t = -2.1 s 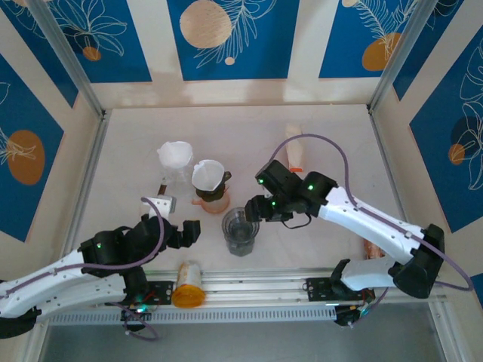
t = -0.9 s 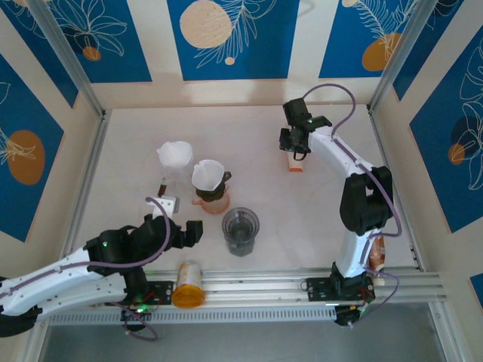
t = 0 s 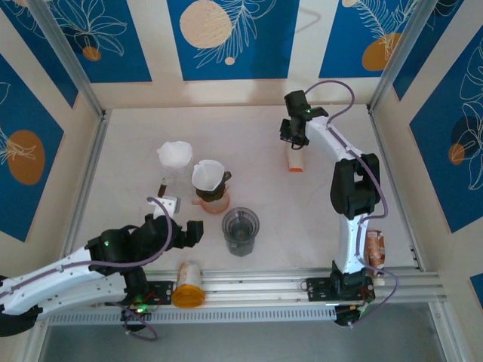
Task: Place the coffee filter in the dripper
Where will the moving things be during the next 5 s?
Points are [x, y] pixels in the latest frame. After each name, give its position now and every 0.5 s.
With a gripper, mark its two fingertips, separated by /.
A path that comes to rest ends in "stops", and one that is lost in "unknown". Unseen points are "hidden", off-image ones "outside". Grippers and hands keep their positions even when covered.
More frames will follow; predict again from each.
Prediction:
white paper coffee filter: [294, 137] [294, 138] [293, 141] [292, 153] [291, 169] [276, 193] [261, 218] [253, 224] [247, 226] [244, 227] [243, 226]
robot's right gripper: [287, 137]/[294, 138] [288, 141]/[292, 142] [291, 142]/[291, 142] [297, 146]/[298, 146] [290, 164]/[290, 164] [279, 190]/[279, 190] [262, 211]/[262, 211] [247, 219]/[247, 219] [233, 221]/[233, 221] [232, 225]/[232, 224] [228, 224]/[238, 216]

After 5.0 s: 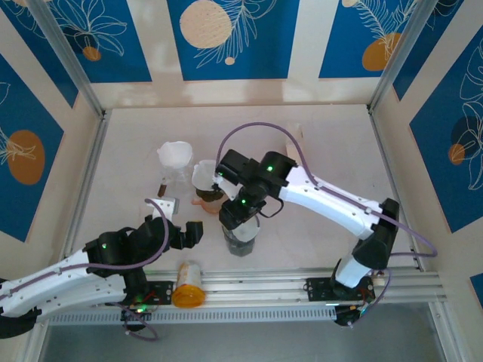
robot's left gripper: [172, 217]/[199, 222] [184, 210]/[212, 217] [213, 207]/[229, 213] [215, 218]/[224, 221] [215, 219]/[224, 222] [215, 219]/[223, 222] [215, 219]/[224, 222] [216, 220]/[224, 223] [208, 217]/[225, 223] stops
robot's right gripper: [228, 224]/[238, 216] [247, 215]/[262, 207] [259, 214]/[276, 207] [256, 214]/[272, 207] [254, 214]/[268, 208] [253, 214]/[271, 207] [240, 223]/[261, 213] [241, 228]/[261, 217] stops

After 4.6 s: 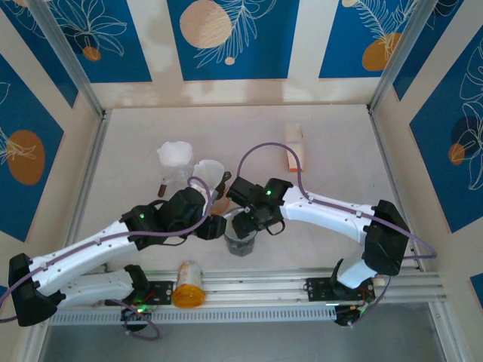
robot's left gripper: [210, 220]/[224, 223] [210, 220]/[223, 224] [210, 220]/[223, 224] [211, 220]/[224, 223] [211, 220]/[224, 224] [209, 220]/[225, 224] [206, 217]/[226, 223] [208, 219]/[224, 223] [206, 220]/[225, 224] [199, 214]/[224, 220] [163, 188]/[182, 185]
robot's right gripper: [243, 230]/[262, 220] [242, 229]/[261, 219] [251, 219]/[272, 211] [251, 218]/[272, 211] [252, 225]/[271, 217] [251, 224]/[272, 216] [252, 218]/[274, 210] [253, 217]/[275, 209] [253, 216]/[275, 209] [257, 212]/[280, 205] [261, 209]/[284, 203]

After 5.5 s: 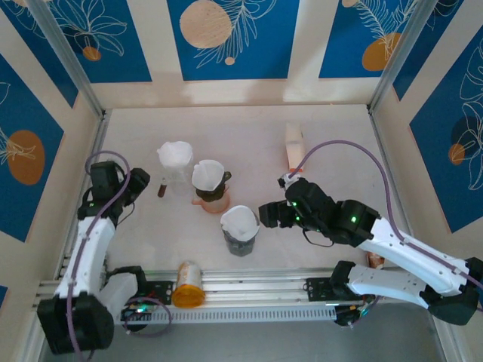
glass server with white-lined dripper: [176, 167] [176, 167] [176, 167] [180, 165] [185, 166] [192, 167] stops
robot's left gripper: [137, 185]/[145, 176] [150, 168]/[151, 168] [162, 166]/[162, 166] [173, 166]/[173, 166] [178, 168]/[178, 168] [186, 169]/[186, 169] [180, 173]/[180, 173] [158, 171]/[163, 164] [123, 173]/[145, 157] [126, 177]/[153, 171] [132, 179]/[158, 175]
robot's right gripper: [263, 209]/[285, 204] [265, 209]/[287, 203] [265, 208]/[287, 203] [266, 211]/[287, 205] [266, 211]/[287, 206] [263, 211]/[285, 206] [254, 200]/[275, 197] [251, 180]/[272, 178] [261, 175]/[288, 174] [271, 174]/[298, 174] [272, 173]/[300, 174]

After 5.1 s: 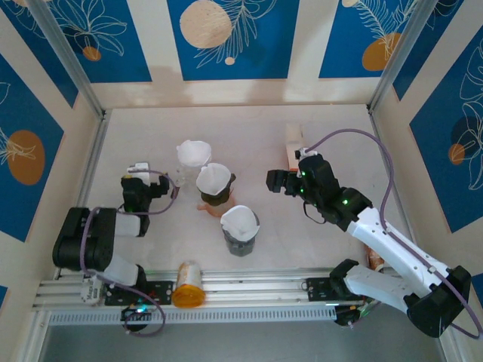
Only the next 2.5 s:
robot's right gripper: [273, 174]/[300, 175] [282, 172]/[309, 174] [303, 156]/[331, 159] [312, 167]/[338, 168] [310, 167]/[335, 169] [309, 166]/[334, 167]

